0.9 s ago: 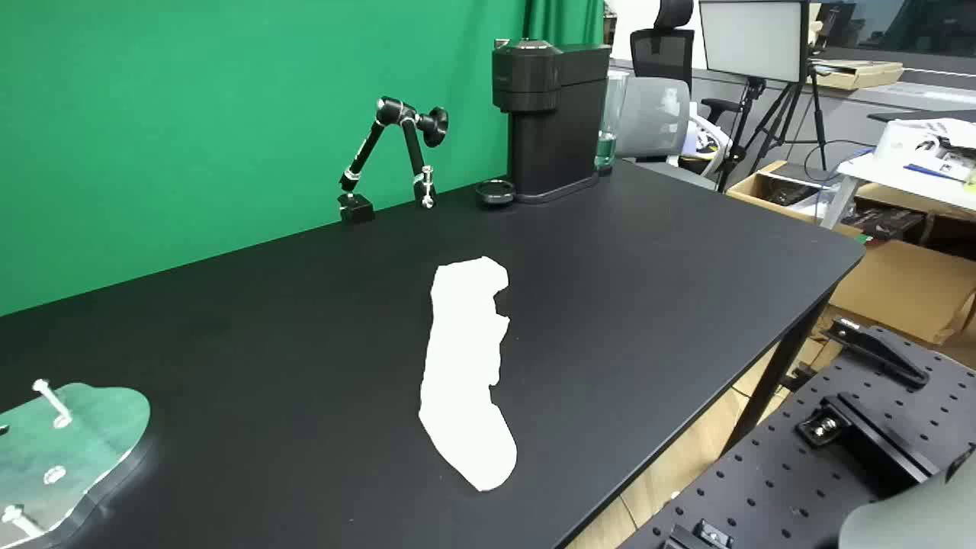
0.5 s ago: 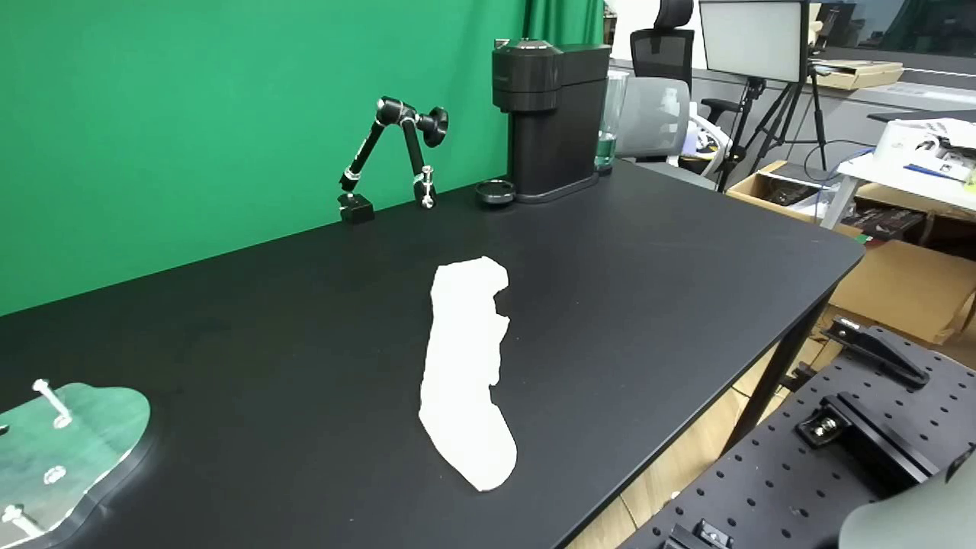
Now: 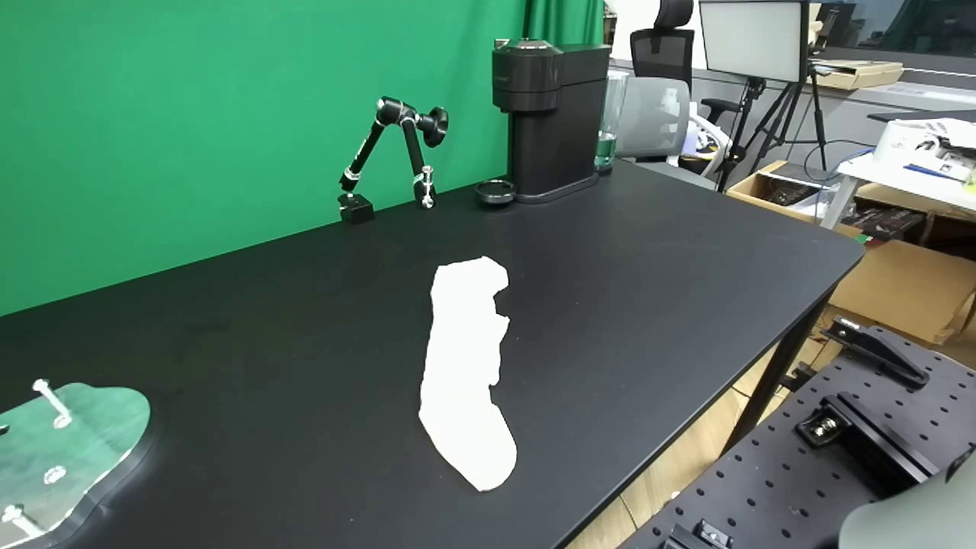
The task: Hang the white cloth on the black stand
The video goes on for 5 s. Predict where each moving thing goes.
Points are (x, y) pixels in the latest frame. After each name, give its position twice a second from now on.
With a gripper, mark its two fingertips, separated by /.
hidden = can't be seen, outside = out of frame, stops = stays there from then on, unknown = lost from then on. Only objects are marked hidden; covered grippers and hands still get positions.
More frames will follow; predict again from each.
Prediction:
white cloth sock: (465, 374) (465, 374) (465, 374) (465, 374) (465, 374) (465, 374) (465, 374) (465, 374) (465, 373) (463, 371) (452, 354)
black robot gripper: outside outside (531, 67)/(591, 41) (538, 98)/(590, 69) (548, 173)/(583, 130) (521, 232)/(552, 186) (509, 268)/(537, 223) (490, 302)/(516, 258) (466, 319)/(487, 288) (458, 319)/(465, 307) (438, 290)/(444, 281)

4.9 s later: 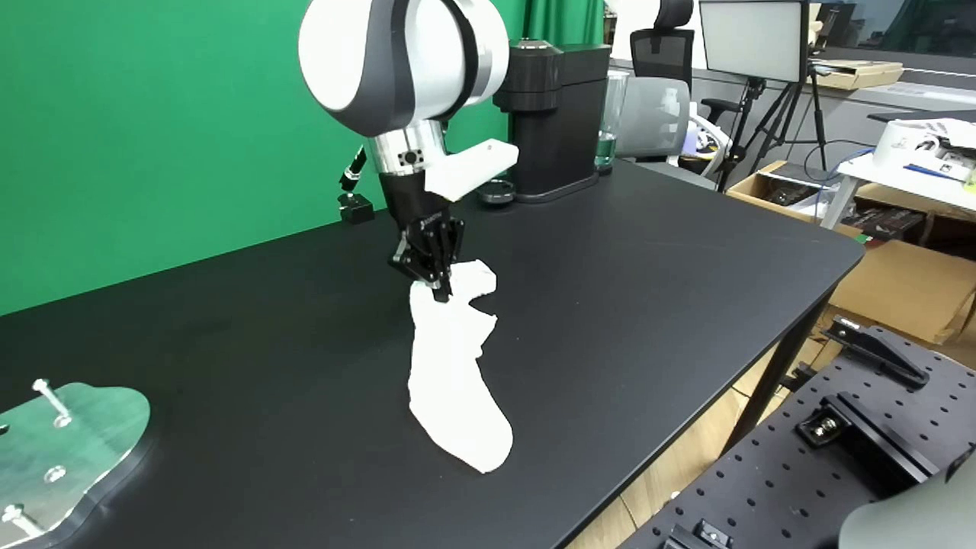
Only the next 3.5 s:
white cloth sock: (454, 363) (435, 294) (412, 226) (430, 182) (447, 180) (445, 192) (437, 205) (429, 218)
black robot gripper: (441, 300)/(447, 291) (423, 225)/(429, 218) (406, 161)/(414, 153) (429, 119)/(437, 111) (461, 128)/(467, 121) (455, 140)/(465, 125) (434, 147)/(451, 124) (415, 154)/(438, 122)

